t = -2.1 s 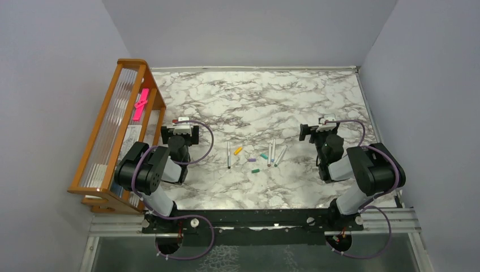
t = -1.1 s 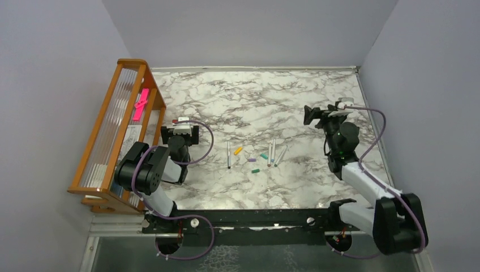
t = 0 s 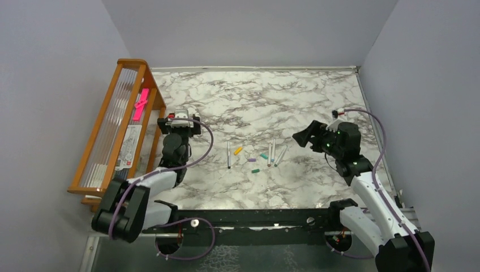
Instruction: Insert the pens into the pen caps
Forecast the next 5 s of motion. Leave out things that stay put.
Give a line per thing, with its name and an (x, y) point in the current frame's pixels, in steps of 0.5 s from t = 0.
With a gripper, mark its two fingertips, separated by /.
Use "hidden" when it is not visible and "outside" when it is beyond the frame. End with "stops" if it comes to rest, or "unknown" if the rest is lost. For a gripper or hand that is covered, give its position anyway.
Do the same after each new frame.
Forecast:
white pen with teal end: (281, 156) (281, 156) (281, 156) (280, 154) (279, 147) (278, 140) (274, 136) (271, 132) (272, 133) (273, 135) (275, 149)
robot's left gripper: (171, 115)/(194, 114) (192, 105)/(212, 101) (210, 117)/(228, 114) (212, 121)/(232, 122) (211, 127)/(231, 127) (233, 130)/(249, 131) (261, 139)/(271, 150) (266, 141)/(271, 148) (271, 146)/(271, 147) (272, 148)/(272, 148) (273, 150)/(273, 150)
robot's right gripper: (294, 135)/(309, 139) (281, 137)/(299, 138) (279, 142)/(296, 147) (279, 155)/(291, 158) (283, 157)/(285, 157) (280, 144)/(281, 144) (271, 134)/(272, 134) (269, 135)/(270, 135) (271, 136)/(271, 136) (268, 141)/(271, 137) (269, 134)/(272, 131)

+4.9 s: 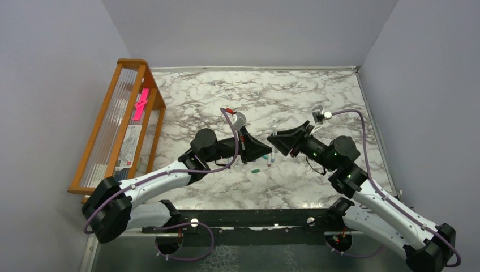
white pen with teal end: (274, 141) (280, 181) hidden hidden hidden hidden hidden hidden hidden hidden (293, 156)
robot's left gripper: (272, 150)/(273, 150) (272, 148)/(273, 149) (268, 145)/(275, 157) (270, 175)/(275, 192) (277, 183)/(280, 200) (283, 195)/(283, 195) (285, 179)/(285, 179) (287, 163)/(287, 163) (291, 158)/(291, 158) (291, 155)/(293, 157) (283, 144)/(290, 156)
robot's right gripper: (268, 137)/(271, 134) (268, 134)/(271, 133) (287, 154)/(299, 157) (320, 139)/(330, 146) (323, 143)/(333, 149) (325, 145)/(334, 150) (307, 149)/(316, 153) (289, 144)/(299, 147) (286, 146)/(294, 147) stops

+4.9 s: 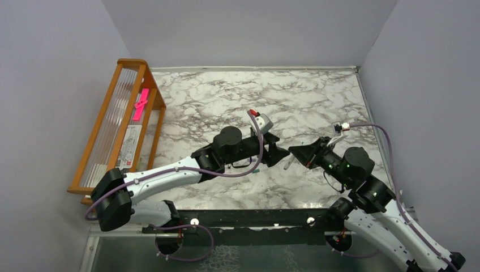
white pen with teal end: (293, 156) (294, 156) (293, 156) (293, 156) (278, 150) (257, 146) (251, 144) (246, 143) stops
robot's left gripper: (282, 141)/(290, 153) (289, 159)/(293, 174) (294, 161)/(297, 168) (297, 158)/(298, 159) (284, 150)/(285, 152) (261, 147)/(262, 149) (263, 150)/(263, 152) (252, 143)/(252, 144) stops
robot's right gripper: (290, 147)/(291, 147) (290, 148)/(291, 147) (288, 147)/(290, 146) (288, 147)/(290, 146) (291, 146)/(299, 144) (286, 145)/(288, 145) (265, 153)/(270, 152) (258, 154)/(265, 152) (256, 153)/(263, 150) (259, 160)/(267, 157) (258, 161)/(266, 158)

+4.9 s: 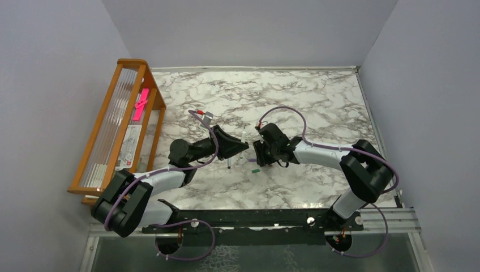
robot's right gripper: (258, 162)/(266, 158) (261, 159)/(266, 158) (265, 158)/(272, 156) (260, 158)/(264, 156) (262, 156)/(263, 155) (264, 155)/(265, 154) (257, 153)/(258, 153) (256, 149)/(256, 149) (254, 148)/(263, 144) (257, 151)/(262, 149) (260, 148)/(261, 148)

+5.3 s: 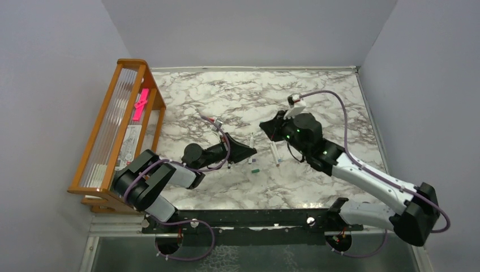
white pen with teal end: (251, 147) (256, 150) (259, 149) (259, 149) (260, 149) (262, 147) (264, 147) (266, 148) (267, 147) (267, 143) (267, 140)
teal pen cap: (261, 129) (262, 126) (261, 127) (260, 128) (261, 131) (263, 129) (267, 130) (270, 132) (271, 133) (271, 132) hidden
robot's left gripper: (257, 149)/(257, 150) (264, 151)/(264, 151) (265, 151)/(265, 152) (265, 151)/(265, 152) (265, 151)/(265, 152) (269, 149)/(269, 150) (271, 150)/(271, 151) (272, 152)/(271, 153) (272, 150)/(272, 151) (272, 151)/(272, 152) (272, 144)/(272, 146)
robot's right gripper: (261, 124)/(263, 124) (262, 127)/(263, 126) (261, 126)/(262, 126) (260, 127)/(261, 127) (259, 131)/(260, 130) (262, 130)/(263, 129) (266, 130)/(267, 130) (269, 135)/(270, 132) (272, 137)/(276, 129) (265, 121)/(272, 113) (261, 125)/(266, 119)

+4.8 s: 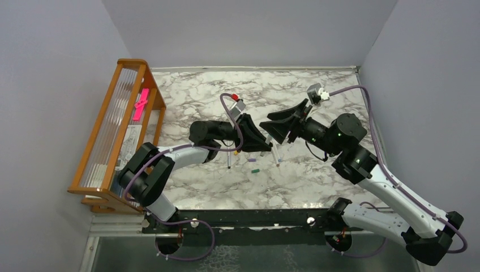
white pen with teal end: (267, 141) (268, 140) (270, 138) (271, 133) (271, 131) (271, 130) (271, 130) (262, 120) (253, 106) hidden hidden
teal pen cap: hidden hidden hidden hidden hidden hidden hidden (268, 107) (255, 96) hidden hidden
robot's left gripper: (273, 146)/(272, 147) (272, 144)/(272, 146) (274, 142)/(274, 143) (275, 137)/(274, 138) (275, 134)/(274, 136) (274, 134)/(273, 136) (274, 134)/(273, 136) (269, 123)/(269, 124) (253, 105)/(254, 106) (241, 113)/(242, 114) (237, 114)/(247, 115)
robot's right gripper: (261, 123)/(267, 115) (264, 125)/(266, 123) (267, 122)/(268, 120) (267, 118)/(268, 117) (266, 118)/(267, 116) (266, 119)/(268, 117) (272, 124)/(275, 121) (279, 140)/(290, 135) (279, 146)/(290, 142) (275, 150)/(287, 146) (274, 152)/(287, 148)

